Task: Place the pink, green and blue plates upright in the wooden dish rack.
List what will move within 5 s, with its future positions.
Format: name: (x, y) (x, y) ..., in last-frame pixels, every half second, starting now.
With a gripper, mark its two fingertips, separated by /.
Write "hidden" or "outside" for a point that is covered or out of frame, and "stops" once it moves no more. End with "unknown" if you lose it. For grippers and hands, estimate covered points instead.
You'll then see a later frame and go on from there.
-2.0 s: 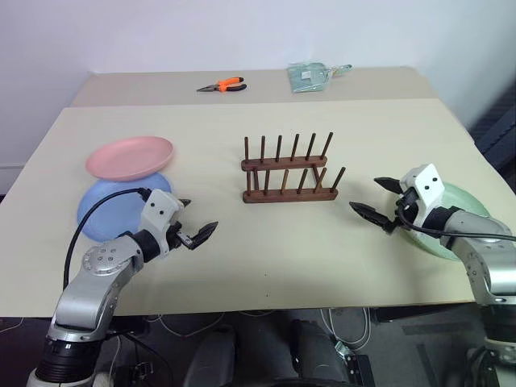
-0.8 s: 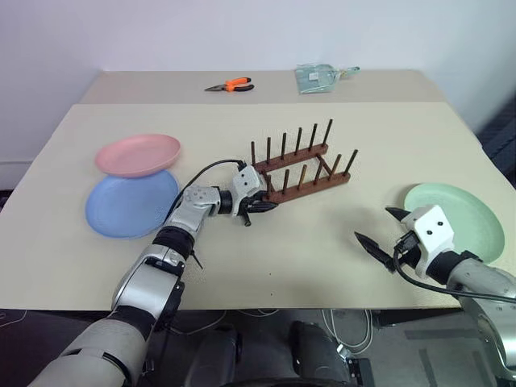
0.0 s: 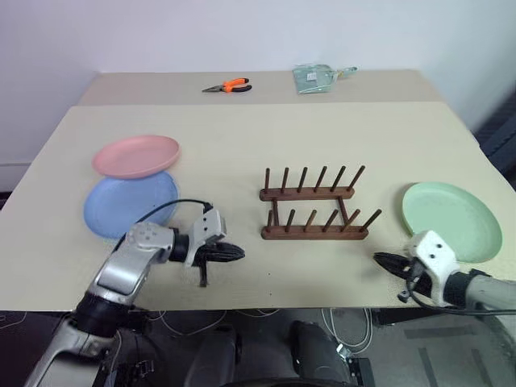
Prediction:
wooden dish rack: (315, 208) (312, 187) (305, 177) (310, 178) (310, 177) stops
pink plate: (137, 156) (137, 156) (130, 158) (135, 155) (196, 127) (267, 94) (310, 94) (338, 98) (361, 106) (363, 145) (358, 146)
left gripper: (244, 252)/(245, 256) (280, 218)/(283, 222) (248, 207)/(252, 211) (98, 153)/(111, 154) (150, 134)/(160, 135) (224, 105)/(230, 106) (250, 122)/(258, 128) (250, 157)/(264, 173) (255, 188)/(272, 213) (261, 193)/(278, 221) (277, 206)/(293, 242)
right gripper: (375, 254)/(373, 257) (343, 211)/(340, 214) (347, 199)/(324, 223) (326, 193)/(306, 222) (319, 165)/(300, 202) (311, 129)/(293, 173) (319, 122)/(307, 154) (341, 122)/(334, 138) (359, 127)/(356, 130) (375, 150)/(366, 156) (430, 200)/(408, 214)

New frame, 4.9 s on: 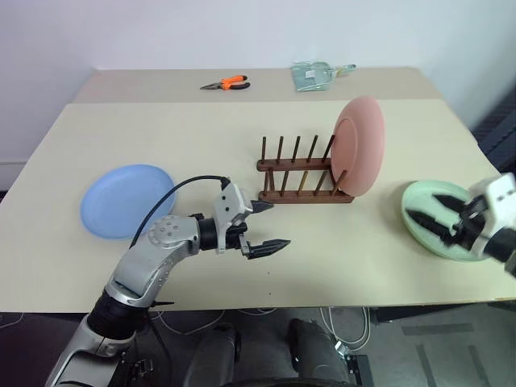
green plate: (451, 221) (454, 212) (391, 121) (328, 83) (321, 136) (319, 145) (323, 147) (319, 147) (316, 146) (317, 147) (311, 146)
blue plate: (127, 202) (129, 202) (131, 201) (132, 200) (129, 202) (128, 202) (136, 197) (219, 109) (243, 95) (252, 67) (266, 109)
left gripper: (275, 206)/(291, 241) (285, 207)/(300, 245) (264, 198)/(282, 233) (251, 194)/(270, 227) (223, 195)/(245, 221) (83, 196)/(118, 192) (89, 211)/(103, 205) (164, 110)/(171, 107) (137, 48)/(150, 43) (114, 104)/(146, 103) (209, 193)/(230, 206)
right gripper: (432, 194)/(406, 210) (421, 221)/(416, 227) (388, 104)/(383, 109) (341, 55)/(336, 58) (327, 92)/(319, 101) (300, 96)/(277, 138) (279, 115)/(257, 163) (250, 133)/(240, 182) (237, 145)/(235, 167) (246, 100)/(235, 107) (264, 89)/(259, 91)

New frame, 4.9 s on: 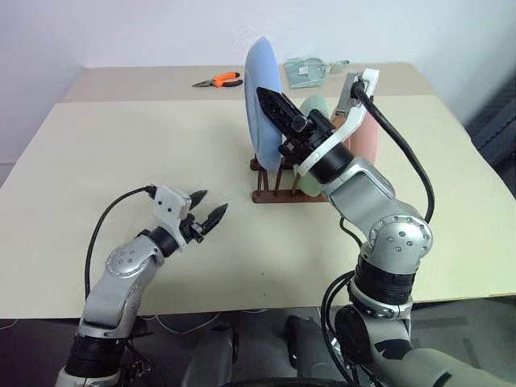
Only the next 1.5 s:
blue plate: (264, 104) (274, 127) (273, 137) (272, 147)
left gripper: (207, 190)/(228, 203) (218, 202)/(236, 217) (213, 203)/(231, 219) (209, 205)/(227, 221)
right gripper: (261, 87)/(256, 89) (274, 98)/(268, 100) (345, 136)/(333, 143) (415, 174)/(398, 187)

